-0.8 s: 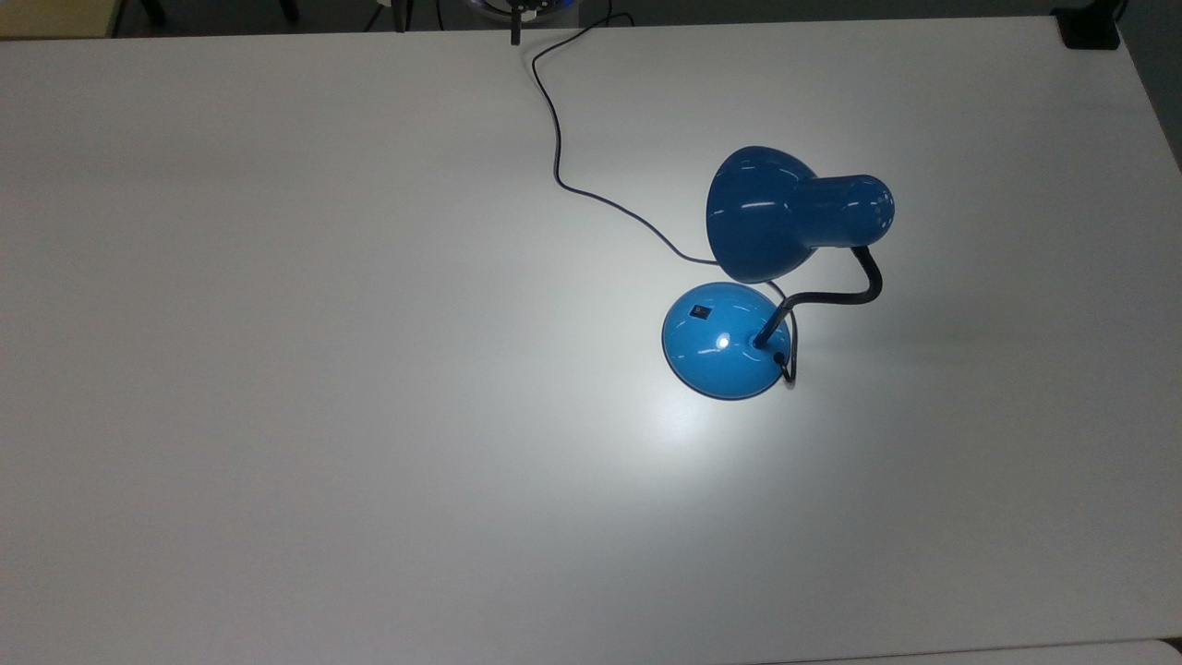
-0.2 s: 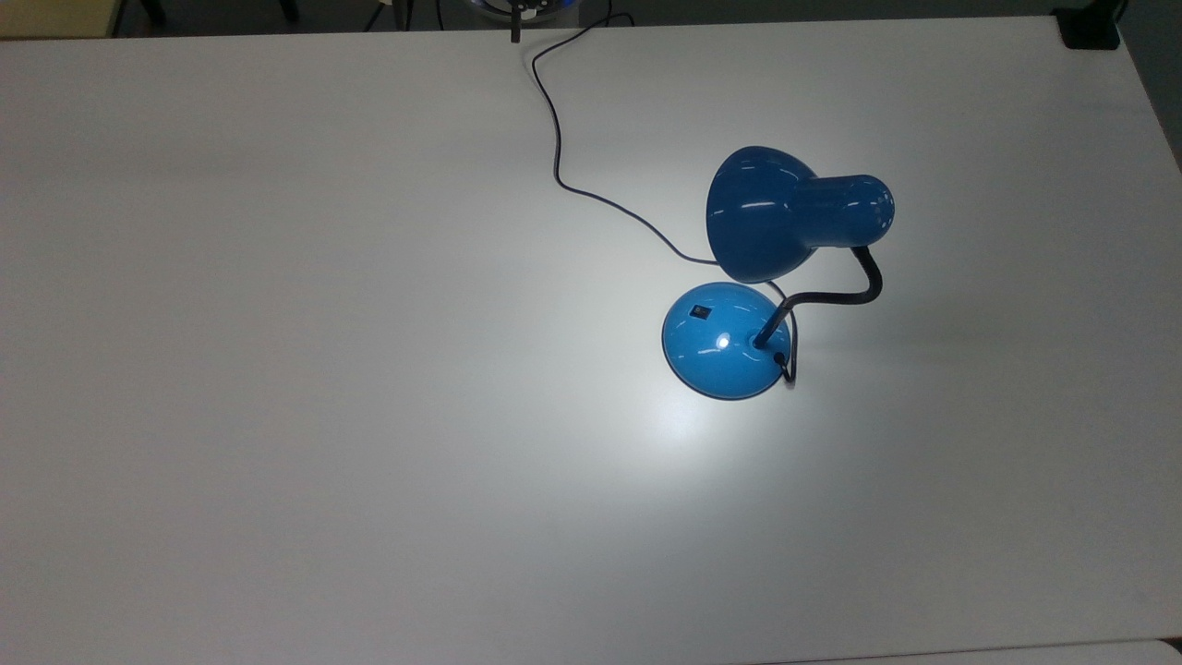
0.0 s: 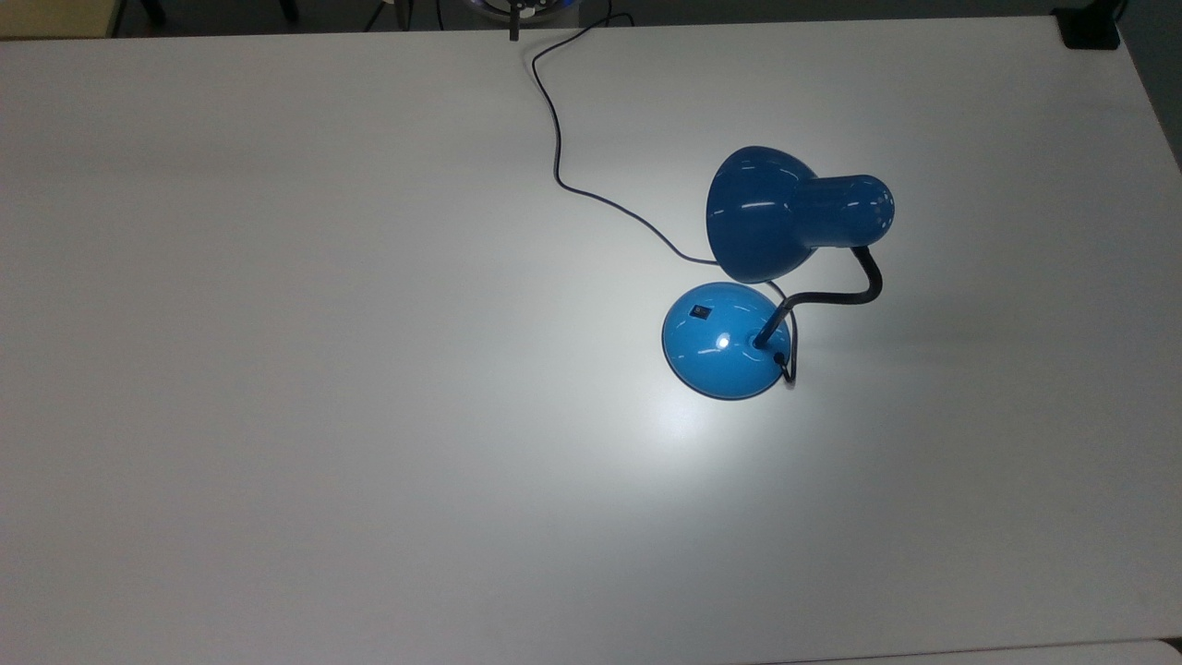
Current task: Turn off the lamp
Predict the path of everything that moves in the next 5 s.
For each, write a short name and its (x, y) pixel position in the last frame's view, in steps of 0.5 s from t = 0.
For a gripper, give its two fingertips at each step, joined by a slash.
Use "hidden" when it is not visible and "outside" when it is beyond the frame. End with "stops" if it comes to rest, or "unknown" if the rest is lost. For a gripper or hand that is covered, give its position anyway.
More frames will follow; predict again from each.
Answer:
gripper: (414, 25)/(511, 37) (451, 40)/(480, 44) (483, 59)/(484, 59) (568, 174)/(569, 174) (653, 257)/(654, 257) (655, 296)/(655, 295) (674, 302)/(675, 302) (690, 312)/(691, 311) (691, 315)/(691, 314) (677, 312)/(677, 312) (605, 258)/(606, 258)

